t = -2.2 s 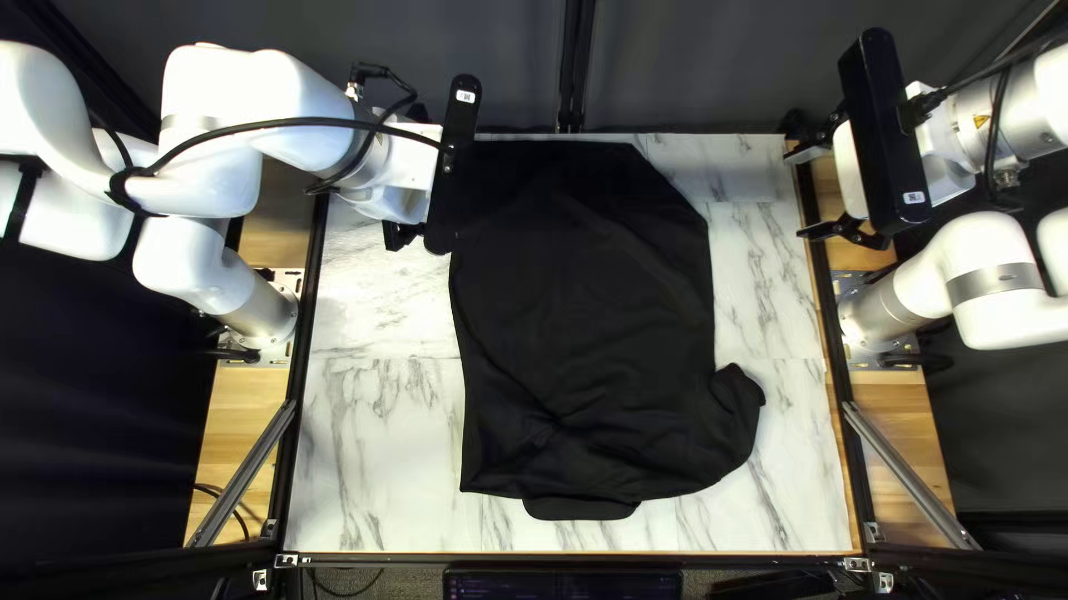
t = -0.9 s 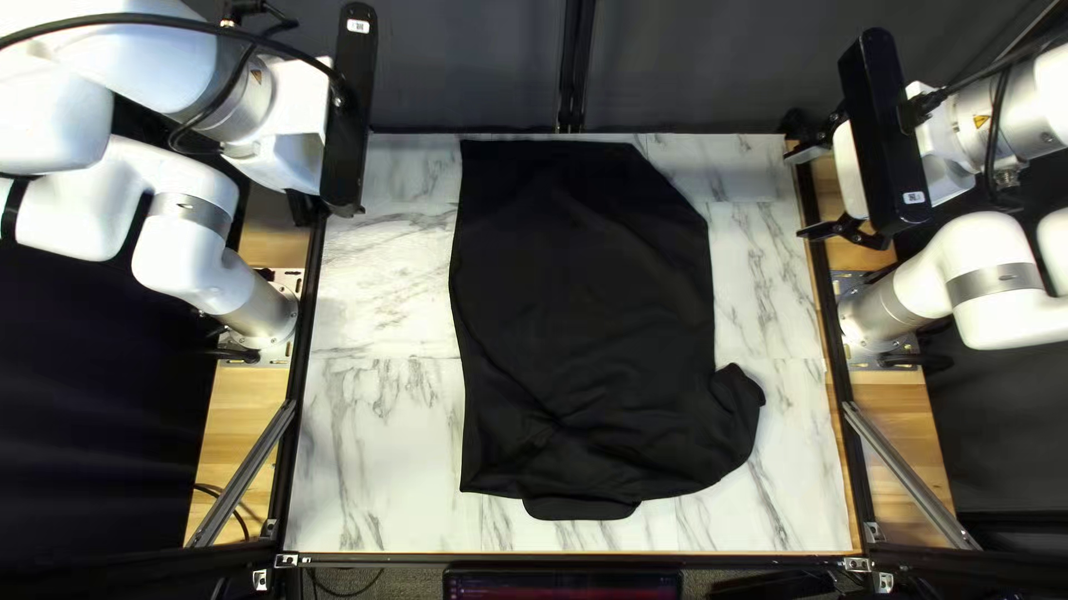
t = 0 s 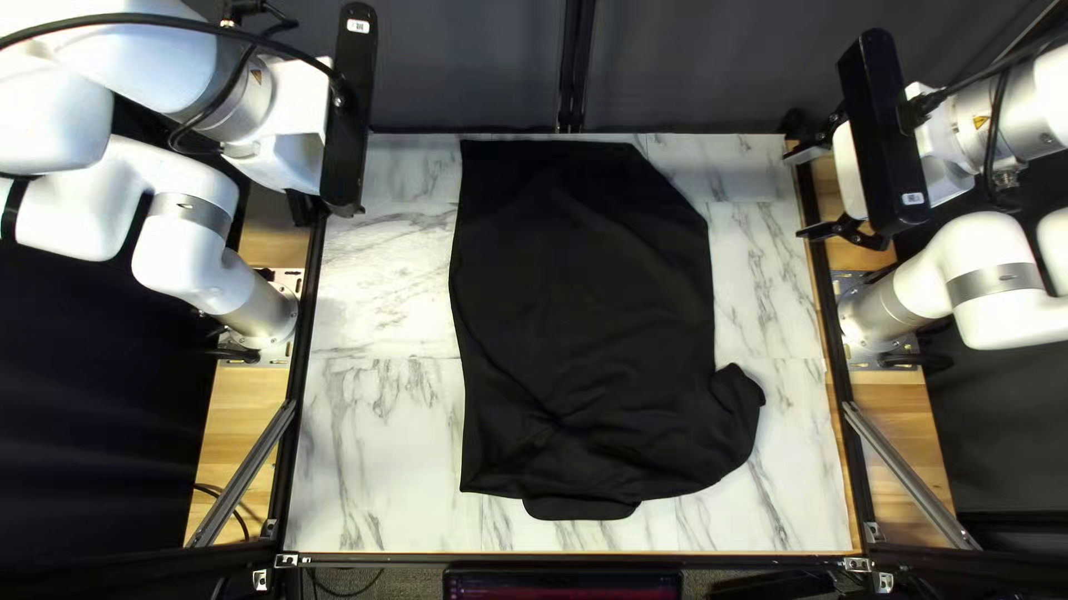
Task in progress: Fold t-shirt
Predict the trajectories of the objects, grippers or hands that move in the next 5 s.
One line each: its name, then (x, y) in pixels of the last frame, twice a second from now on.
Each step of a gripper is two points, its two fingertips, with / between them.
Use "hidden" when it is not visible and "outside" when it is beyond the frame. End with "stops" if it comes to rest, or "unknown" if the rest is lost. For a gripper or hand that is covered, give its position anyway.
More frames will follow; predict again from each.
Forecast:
right gripper: (798, 233)/(784, 158) (714, 268)/(714, 202) (704, 272)/(709, 213) (696, 256)/(696, 202) (694, 237)/(691, 186) (691, 233)/(684, 187) (685, 223)/(681, 197) (683, 212)/(682, 203) (671, 207)/(670, 201) (648, 203)/(648, 196) (624, 198)/(626, 192)

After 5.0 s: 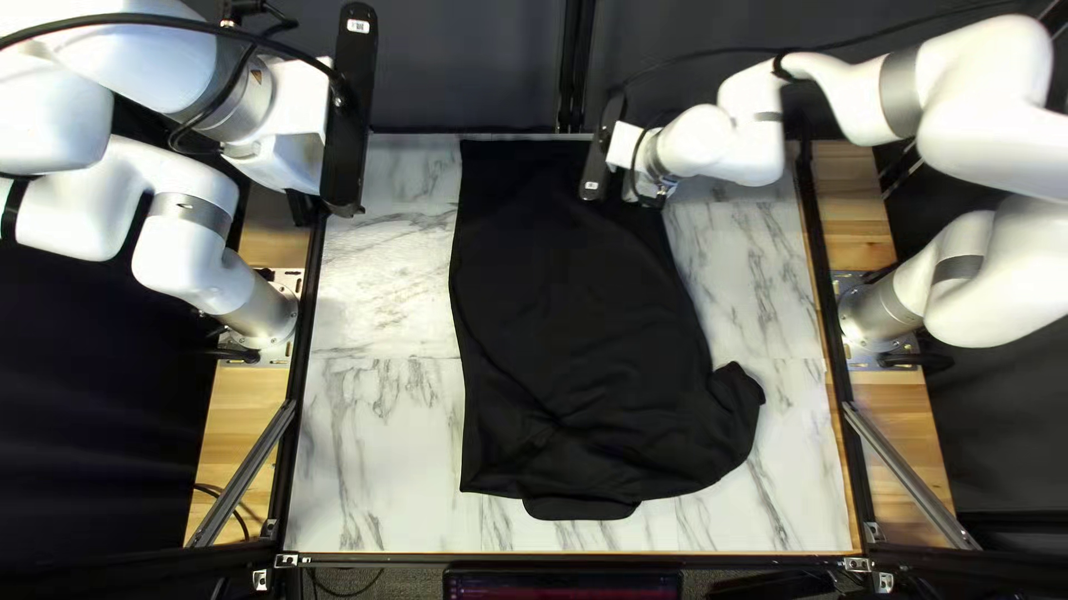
right gripper: (624, 198)/(626, 192) (621, 203)/(622, 195) (618, 207)/(618, 199) (623, 219)/(621, 196) (629, 233)/(624, 191) (639, 233)/(632, 193) (644, 223)/(640, 205) (641, 214)/(639, 206) (634, 210)/(633, 204) (628, 209)/(626, 202) (621, 207)/(620, 201)

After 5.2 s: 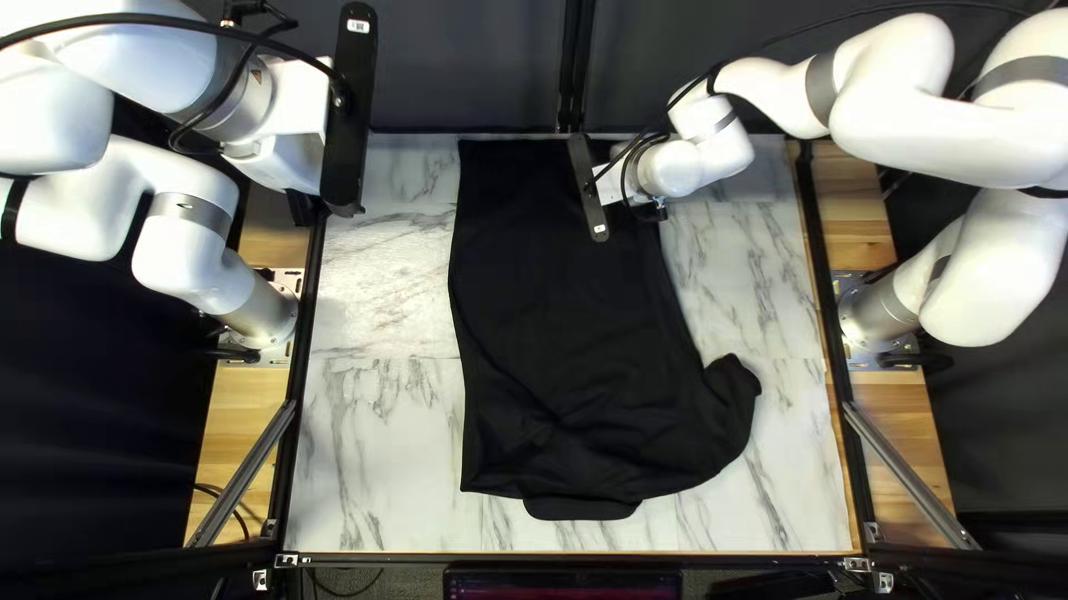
right gripper: (619, 207)/(617, 200) (604, 203)/(603, 196) (585, 196)/(585, 189) (557, 191)/(558, 184) (547, 193)/(548, 186) (549, 198)/(553, 182) (550, 212)/(558, 180) (573, 236)/(582, 191) (606, 260)/(611, 214) (625, 298)/(629, 253) (630, 335)/(637, 292)

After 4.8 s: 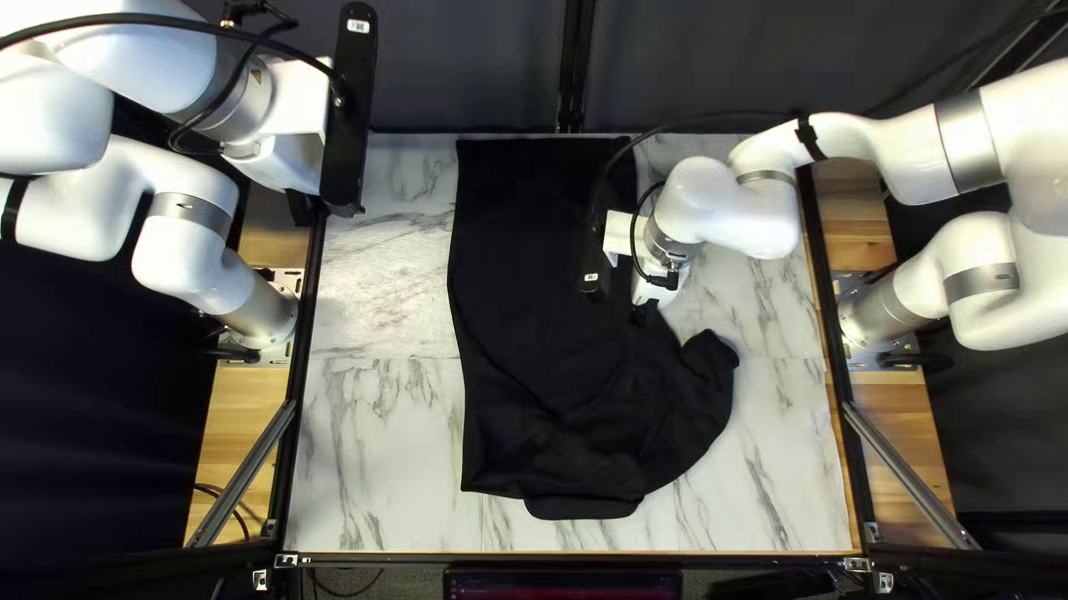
black t-shirt: (572, 333) (572, 333) (572, 333) (572, 333) (572, 333) (572, 333) (570, 333) (563, 332) (556, 331) stops
right gripper: (629, 333)/(636, 290) (635, 350)/(643, 309) (640, 358)/(648, 322) (644, 358)/(651, 326) (647, 358)/(654, 330) (651, 355)/(657, 337) (644, 352)/(648, 345) (614, 353)/(618, 345) (584, 354)/(587, 345) (576, 361)/(580, 348) (627, 383)/(629, 358)

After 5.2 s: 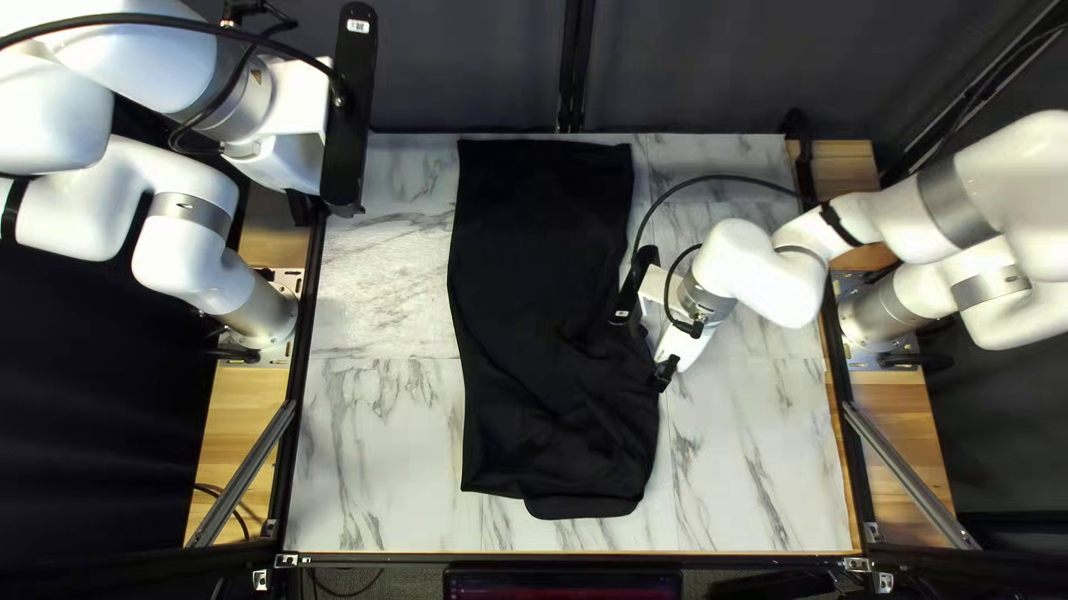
right gripper: (651, 393)/(652, 363) (613, 402)/(616, 379) (576, 410)/(579, 395) (539, 418)/(542, 411) (567, 442)/(575, 407) (613, 456)/(618, 419) (618, 473)/(621, 438) (620, 469)/(623, 444) (623, 466)/(625, 451) stops

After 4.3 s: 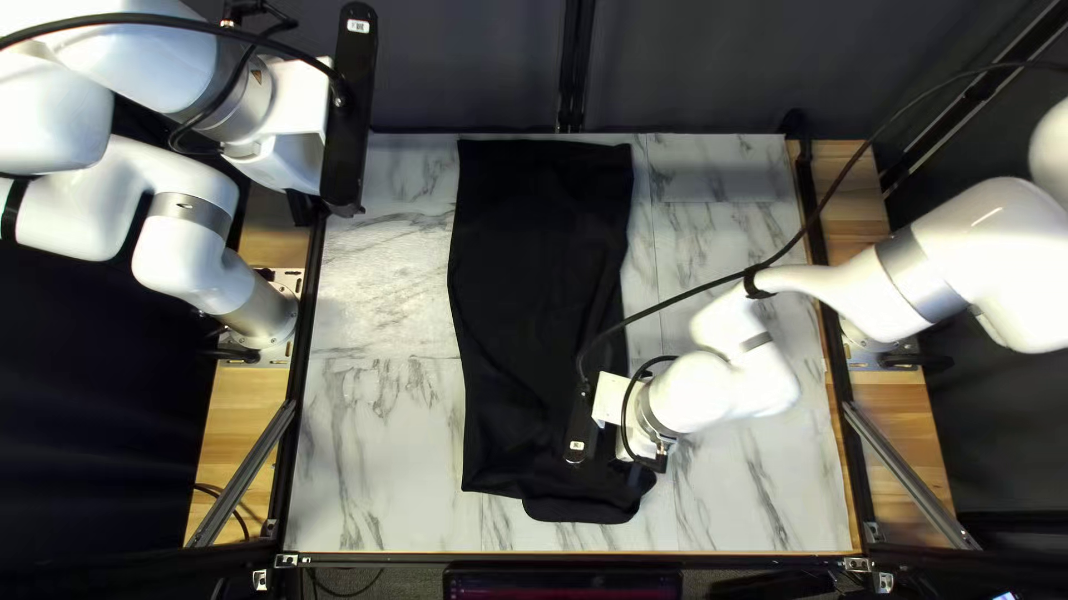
right gripper: (624, 463)/(626, 455) (626, 460)/(627, 452) (629, 457)/(629, 449) (641, 463)/(642, 455) (652, 477)/(654, 468) (647, 483)/(649, 462) (645, 462)/(645, 419) (639, 448)/(629, 404) (628, 466)/(616, 428) (623, 464)/(613, 431) (619, 459)/(611, 427)

